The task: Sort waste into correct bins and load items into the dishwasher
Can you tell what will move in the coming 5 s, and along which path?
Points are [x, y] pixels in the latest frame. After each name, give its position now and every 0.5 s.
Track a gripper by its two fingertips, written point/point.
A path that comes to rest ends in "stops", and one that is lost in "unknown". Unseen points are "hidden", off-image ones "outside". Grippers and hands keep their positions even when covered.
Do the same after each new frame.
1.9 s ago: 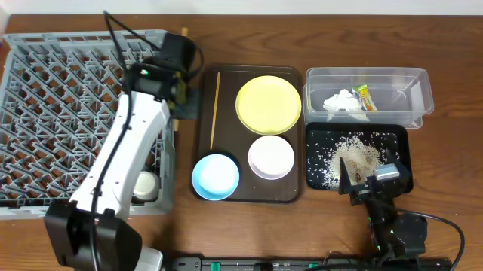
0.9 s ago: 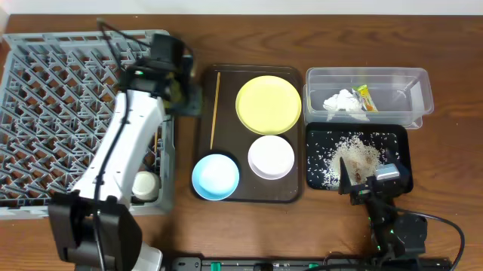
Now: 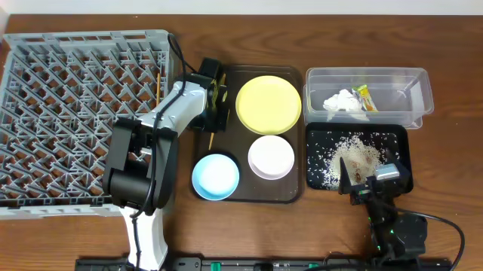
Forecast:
wooden chopstick: [217, 111] [180, 111] [151, 111] hidden hidden [154, 113] [154, 113] hidden hidden hidden hidden
pale pink bowl: [271, 157] [271, 157] [271, 157] [271, 157] [268, 160] [266, 163] [246, 129] [206, 107] [161, 88] [126, 73] [129, 79]
left gripper: [215, 112]/[220, 113] [178, 110]/[183, 110] [152, 108]/[159, 108] [171, 112]/[186, 114] [210, 134]/[220, 137] [248, 156]/[254, 160] [228, 128]/[234, 132] [189, 105]/[193, 109] [145, 84]/[147, 88] [112, 67]/[111, 72] [120, 71]/[119, 76]

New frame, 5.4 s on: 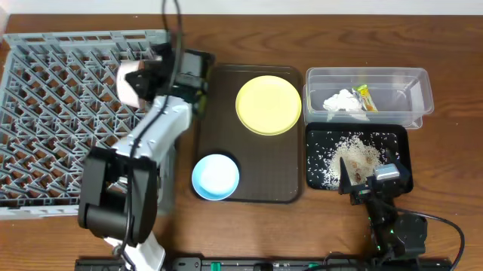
pale pink bowl: [132, 84] [141, 91] [147, 95] stops
light blue bowl: [215, 177] [215, 177] [215, 177] [217, 178] [220, 178] hidden hidden [120, 128] [116, 130] [114, 132] [124, 130]
left gripper: [126, 74]/[125, 79] [159, 110]/[168, 116] [182, 146]/[199, 152] [191, 166]/[203, 171] [173, 138]/[178, 141] [132, 96]/[135, 100] [118, 111]/[118, 116] [109, 121]/[107, 127] [106, 124]/[105, 129] [105, 126]/[103, 132] [113, 131]/[112, 136]

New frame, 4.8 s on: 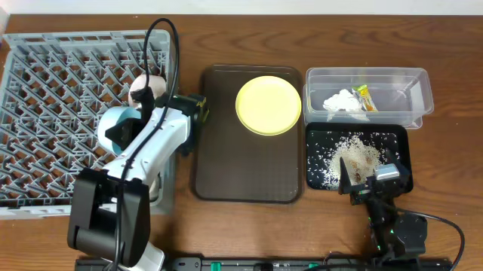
light blue bowl: [118, 130] [131, 132] [140, 140] [146, 147] [146, 147] [146, 147] hidden hidden [146, 147] stops
yellow plate: [268, 105] [268, 105] [268, 105] [268, 105] [269, 108] [263, 119] [216, 124] [157, 117] [97, 110] [84, 105] [91, 111]
left gripper: [106, 129]/[105, 135] [120, 133]/[120, 139] [143, 132]/[150, 141] [226, 107]/[242, 114] [232, 106]/[246, 110] [231, 112]/[237, 115] [190, 106]/[196, 108] [142, 96]/[148, 97] [95, 86]/[101, 86] [85, 81]/[91, 81] [84, 85]/[92, 85]

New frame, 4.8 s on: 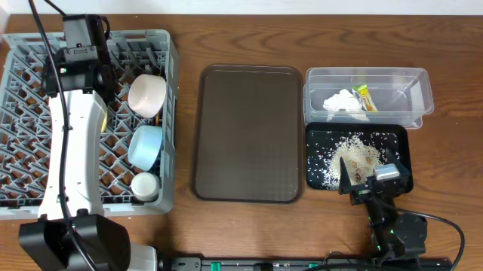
yellow plate: [85, 110] [101, 113] [119, 119] [128, 123] stops
left gripper: [82, 84]/[88, 84] [86, 85]/[99, 85] [86, 92]/[112, 91] [122, 120]/[155, 122] [144, 125]/[186, 132] [146, 120]/[194, 131] [152, 131]/[196, 144] [158, 142]/[199, 156] [162, 148]/[200, 163] stops

